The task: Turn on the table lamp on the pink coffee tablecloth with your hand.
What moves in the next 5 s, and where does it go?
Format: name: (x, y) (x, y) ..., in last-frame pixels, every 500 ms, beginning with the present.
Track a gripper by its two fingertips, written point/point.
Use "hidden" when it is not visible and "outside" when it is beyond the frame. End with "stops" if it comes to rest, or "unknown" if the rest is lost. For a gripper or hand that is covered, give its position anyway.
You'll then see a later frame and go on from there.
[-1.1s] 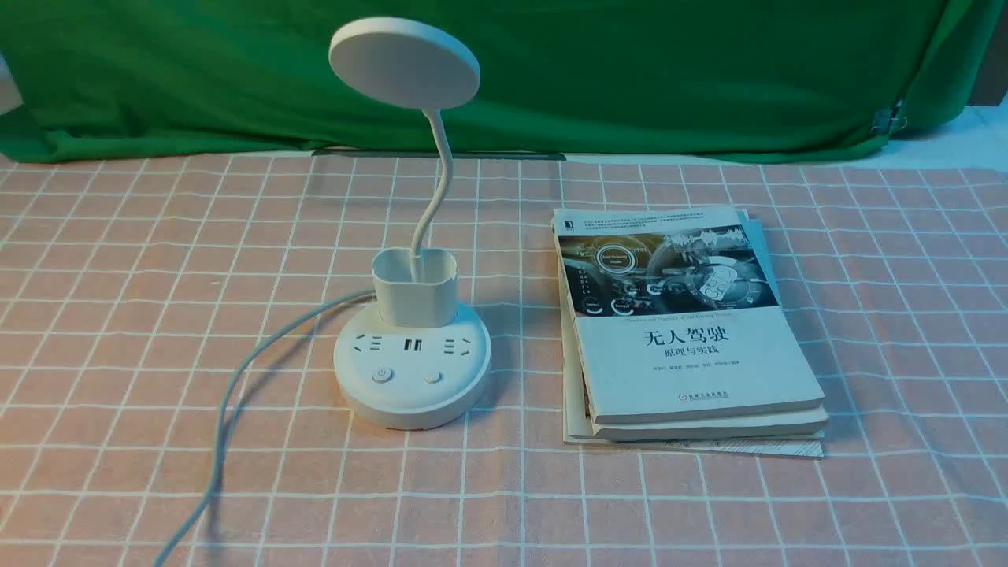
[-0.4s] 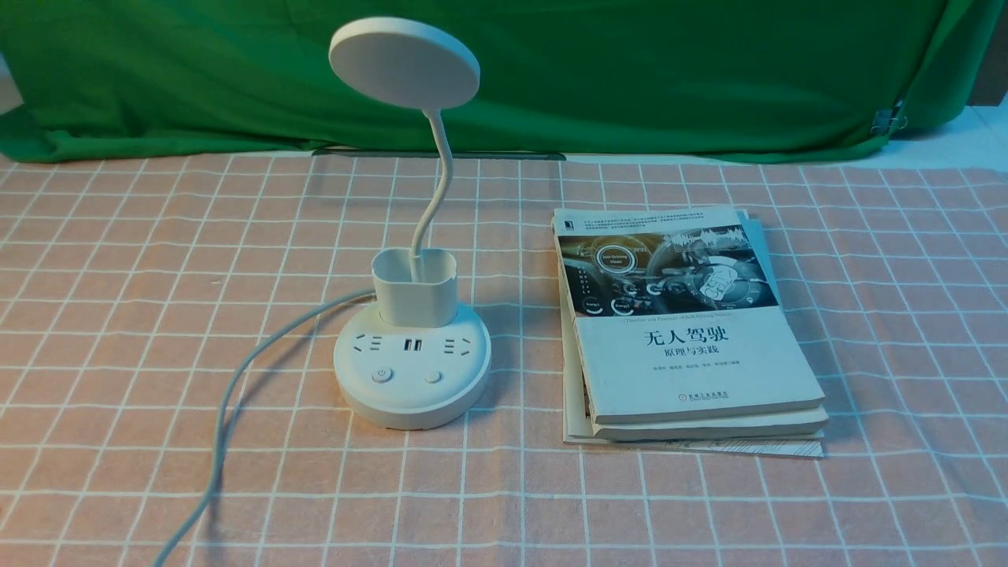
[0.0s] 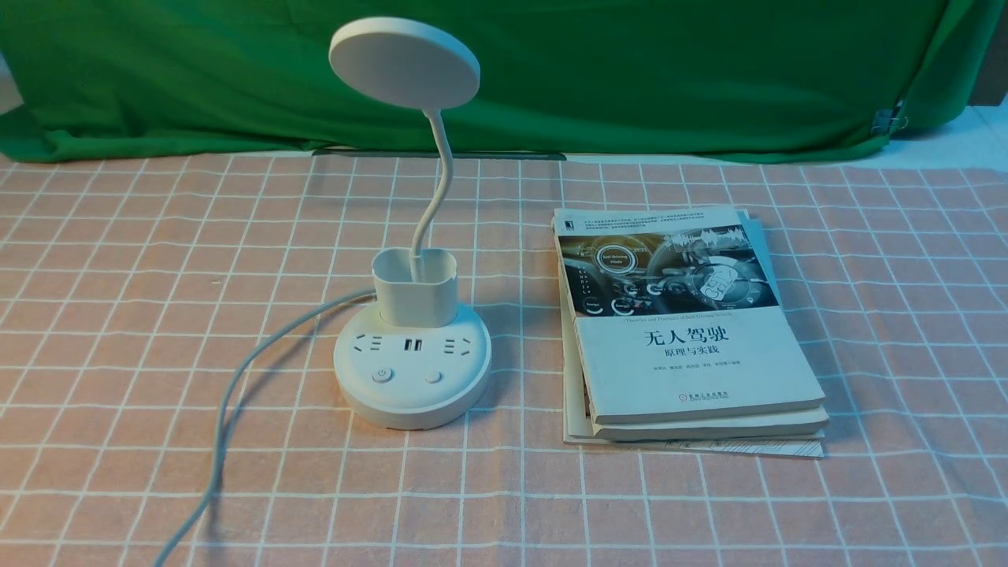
robot's left gripper: outside outside outside (141, 353)/(145, 353) (406, 370)/(409, 371) (436, 377)/(438, 378) (439, 371)/(442, 372) (439, 380)/(441, 381) (413, 306)/(416, 307) (240, 344)/(244, 345) (102, 279)/(106, 280)

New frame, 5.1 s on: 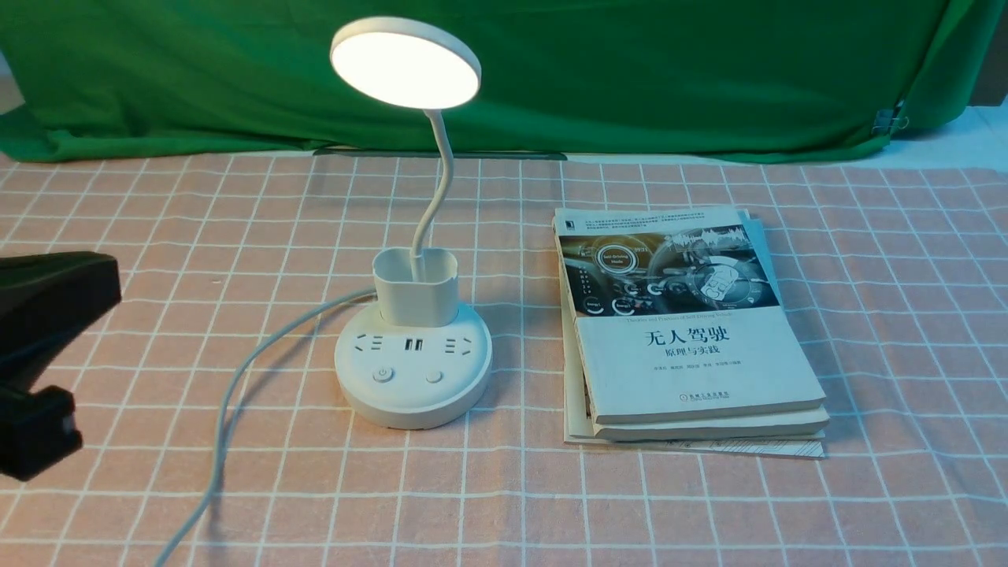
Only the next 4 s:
robot's left gripper: (87, 271)/(91, 273) outside outside outside stops

